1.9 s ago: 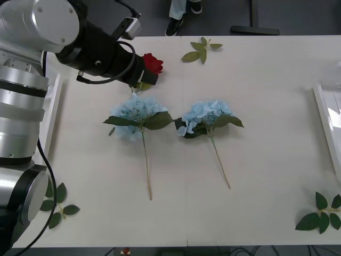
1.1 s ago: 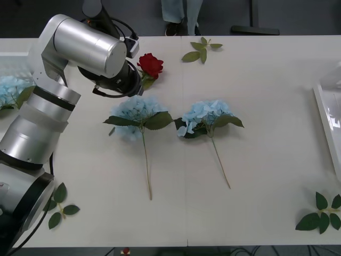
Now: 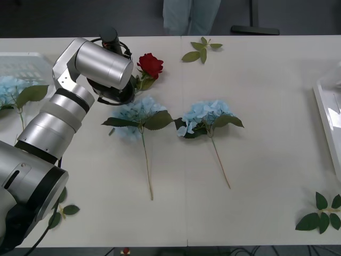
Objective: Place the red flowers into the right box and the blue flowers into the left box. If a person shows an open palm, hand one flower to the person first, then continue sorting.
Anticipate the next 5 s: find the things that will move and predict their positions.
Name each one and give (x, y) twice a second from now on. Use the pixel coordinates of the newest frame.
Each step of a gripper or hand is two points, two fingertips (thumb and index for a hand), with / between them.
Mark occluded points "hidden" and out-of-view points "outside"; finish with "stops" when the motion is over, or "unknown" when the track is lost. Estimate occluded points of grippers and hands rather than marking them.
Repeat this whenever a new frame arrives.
blue hydrangea: (140, 135) (142, 139) (144, 143) stops
blue hydrangea: (210, 134) (210, 134) (210, 134) (210, 134) (210, 134) (210, 134) (210, 134) (215, 126) (239, 88) (263, 50) (278, 28)
human hand: outside outside (162, 33)/(182, 50) (157, 51)/(175, 69) (157, 51)/(175, 69) (159, 53)/(177, 70) (158, 52)/(175, 69) (158, 50)/(175, 68) (157, 49)/(175, 67) stops
robot's left gripper: (131, 99)/(106, 89) (132, 106)/(107, 96) (136, 108)/(111, 99) stops
robot's right gripper: outside (290, 117)/(316, 120) (257, 126)/(284, 126) (249, 133)/(277, 132) (219, 151)/(246, 149) (205, 146)/(231, 146) (204, 148)/(229, 147) (206, 152)/(228, 151) (217, 152)/(217, 152) (232, 129)/(232, 129) outside

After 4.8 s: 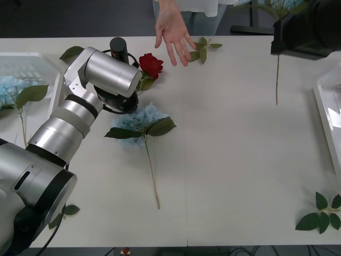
red rose: (138, 89) (138, 89) (138, 89) (138, 89) (138, 89) (138, 89) (138, 89) (138, 89) (135, 92) (122, 100) (102, 119)
blue hydrangea: (143, 143) (143, 143) (143, 143) (143, 143) (143, 143) (143, 146) (145, 148) stops
robot's left gripper: (134, 109)/(110, 97) (134, 109)/(110, 97) (134, 109)/(110, 97) (134, 109)/(110, 97) (134, 109)/(110, 97) (132, 114)/(108, 103) (130, 115)/(106, 105) (132, 116)/(116, 110) (123, 114)/(123, 114) (110, 124)/(110, 124) (88, 146)/(87, 146)
robot's right gripper: (274, 48)/(275, 48) outside outside outside outside outside outside outside outside (311, 26)/(332, 45) (331, 55)/outside

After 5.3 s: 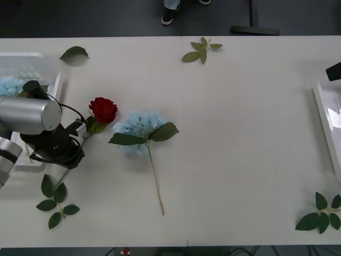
red rose: (89, 135) (88, 134) (88, 134) (88, 134) (87, 135) (87, 135) (90, 134) (104, 117) (133, 82) (181, 52) (220, 36)
dark green leaf sprig: (57, 202) (57, 202) (57, 202) (57, 202) (57, 202) (56, 200) (48, 196) (39, 195) stops
robot's left gripper: (75, 164)/(73, 164) (89, 165)/(67, 158) (112, 141)/(89, 132) (109, 135)/(86, 125) (104, 139)/(81, 128) (98, 137)/(88, 131) (92, 133)/(91, 133) (98, 124)/(98, 124) (129, 92)/(129, 92) (179, 52)/(179, 52) (221, 37)/(221, 37)
robot's right gripper: (331, 72)/outside (326, 78)/outside (324, 81)/outside (303, 134)/(304, 104) (281, 133)/(285, 103) stops

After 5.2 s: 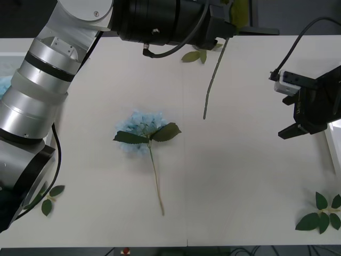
red rose: (232, 30) (236, 35) (240, 39) (240, 39) (240, 39) (240, 39) (240, 39) (241, 39) (243, 37) (245, 35) (245, 35)
robot's left gripper: (232, 28)/(232, 28) (240, 33)/(240, 33) (245, 37)/(245, 37) (245, 37)/(245, 37) (245, 37)/(245, 37) (245, 37)/(245, 37) (245, 37)/(245, 37) (245, 37)/(245, 37) (246, 33)/(246, 33) (250, 32)/(249, 32) (250, 32)/(249, 32)
robot's right gripper: (281, 133)/(285, 104) (290, 119)/(296, 95) (281, 95)/(288, 85) (230, 96)/(235, 97) (228, 87)/(230, 89) (228, 80)/(228, 80) (229, 82)/(229, 82) (247, 98)/(253, 101) (269, 82)/(266, 89) (221, 79)/(227, 87) (211, 73)/(216, 79)

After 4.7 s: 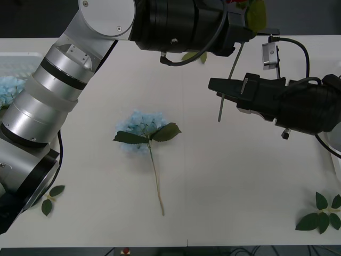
red rose: (245, 35) (244, 36) (246, 37) (254, 36) (280, 36) (338, 35) hidden hidden (336, 109) stops
robot's left gripper: (250, 32)/(249, 32) (250, 32)/(249, 32) (249, 32)/(249, 32) (263, 33)/(241, 26) (263, 39)/(235, 32) (188, 66)/(165, 60) (173, 79)/(141, 78) (144, 137)/(110, 132) (151, 146)/(118, 148) (157, 149)/(128, 151) (166, 152)/(137, 154)
robot's right gripper: (209, 82)/(216, 90) (212, 74)/(214, 77) (211, 76)/(211, 76) (212, 74)/(212, 75) (250, 73)/(250, 74) outside outside outside outside outside outside

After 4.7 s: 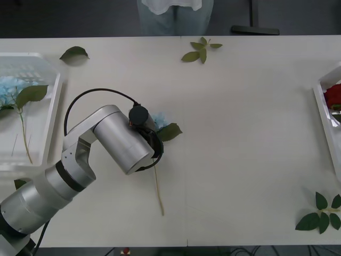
blue hydrangea: (149, 150) (149, 150) (149, 150) (149, 151) (148, 151) (143, 139) (145, 105) (167, 61) (183, 20) (186, 3) (179, 3)
human hand: outside outside (151, 53)/(174, 74) (154, 54)/(176, 75) (159, 54)/(179, 76) (161, 56)/(180, 77) (160, 55)/(178, 76) (157, 54)/(176, 74) (151, 49)/(169, 69) (143, 38)/(157, 60) (156, 26)/(169, 43)
robot's left gripper: (160, 148)/(132, 150) (163, 152)/(135, 154) (157, 153)/(143, 154) (150, 154)/(149, 154) (150, 154)/(149, 154) (138, 145)/(138, 145) (147, 121)/(147, 120) (174, 77)/(174, 77) (186, 6)/(186, 6) outside outside
robot's right gripper: outside outside (327, 108)/(325, 84) (295, 130)/(293, 106) (292, 133)/(290, 109) stops

